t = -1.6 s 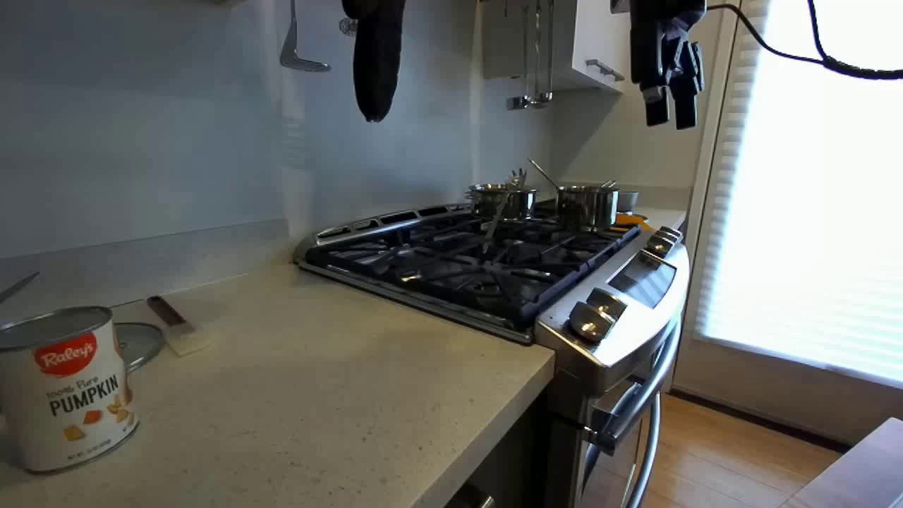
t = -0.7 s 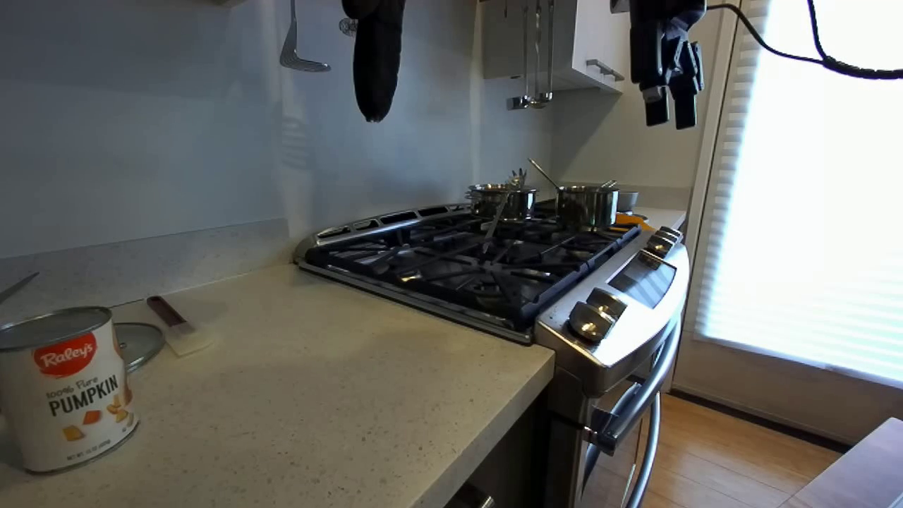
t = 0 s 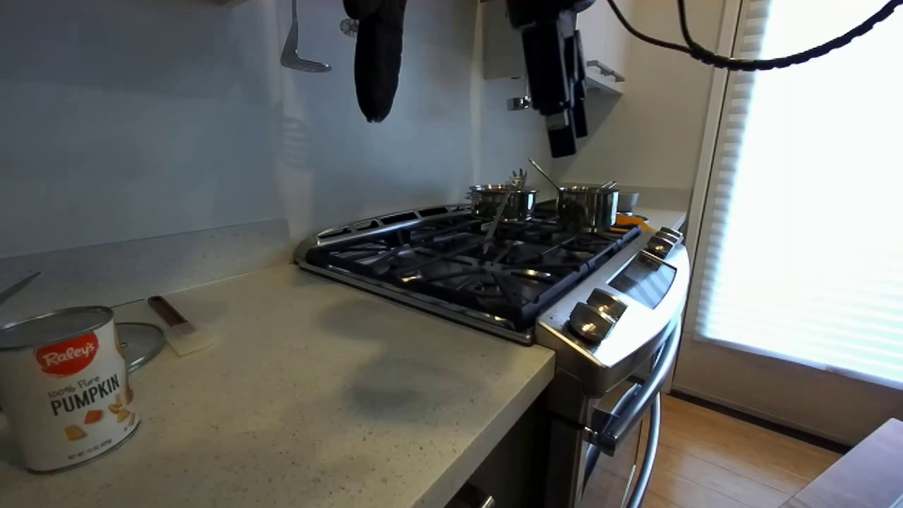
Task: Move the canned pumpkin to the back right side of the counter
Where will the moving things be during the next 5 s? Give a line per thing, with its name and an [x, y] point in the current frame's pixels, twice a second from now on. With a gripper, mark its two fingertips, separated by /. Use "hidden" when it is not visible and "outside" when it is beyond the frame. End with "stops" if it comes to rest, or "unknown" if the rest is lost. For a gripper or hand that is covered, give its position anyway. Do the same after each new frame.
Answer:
canned pumpkin: [68, 389] [68, 389] [68, 389] [68, 389] [68, 389] [68, 389] [68, 389] [68, 389] [69, 389] [118, 335] [196, 244]
gripper: [576, 137]/[564, 155] [404, 114]/[382, 135] [348, 127]/[317, 142] [336, 128]/[302, 141] [285, 202]/[236, 219] [208, 265]/[140, 300] [166, 278]/[96, 320] [108, 303]/[25, 349] [74, 339]/outside [99, 326]/[30, 369] [191, 201]/[139, 220]

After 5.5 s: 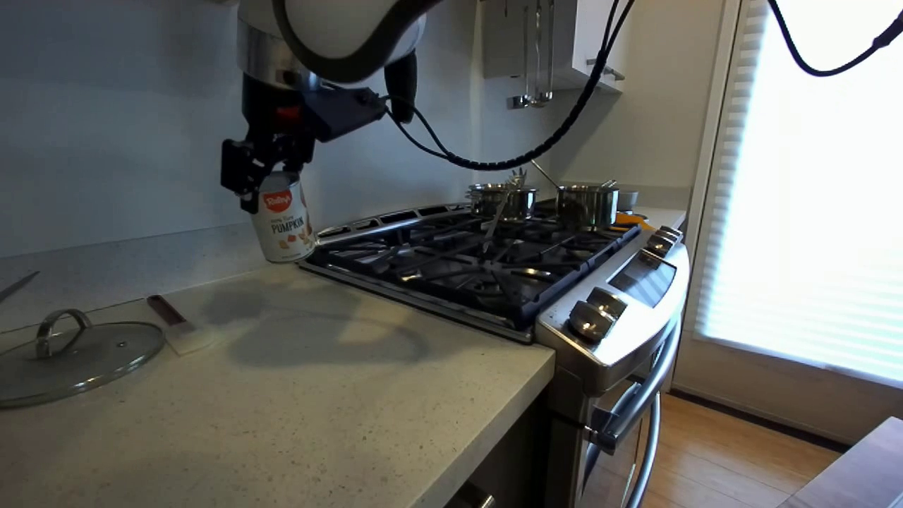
canned pumpkin: [282, 217] [297, 228] [296, 234] [290, 244] [276, 254] [268, 257] stops
black oven mitt: [394, 49] [399, 49] [390, 48] [380, 46] [377, 45] [376, 45] [376, 45] [373, 46] [370, 48] [367, 49] [390, 42]
gripper: [285, 190]/[251, 210] [300, 200]/[267, 222] [305, 211]/[272, 232] [299, 223]/[265, 240] [287, 234]/[250, 247] [286, 224]/[242, 239] [289, 222]/[245, 237] [319, 242]/[275, 262] [320, 241]/[273, 260] [315, 233]/[270, 252] [372, 180]/[328, 186]

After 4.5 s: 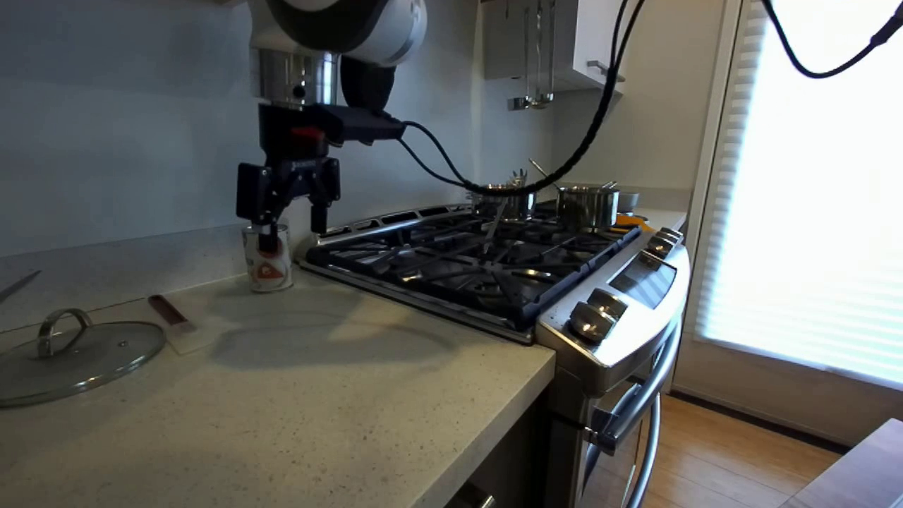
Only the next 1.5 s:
black oven mitt: [367, 49] [391, 42] [416, 34] [364, 44]
gripper: [316, 232]/[271, 251] [379, 177]/[335, 183] [501, 140]/[455, 144] [583, 118]/[536, 120]

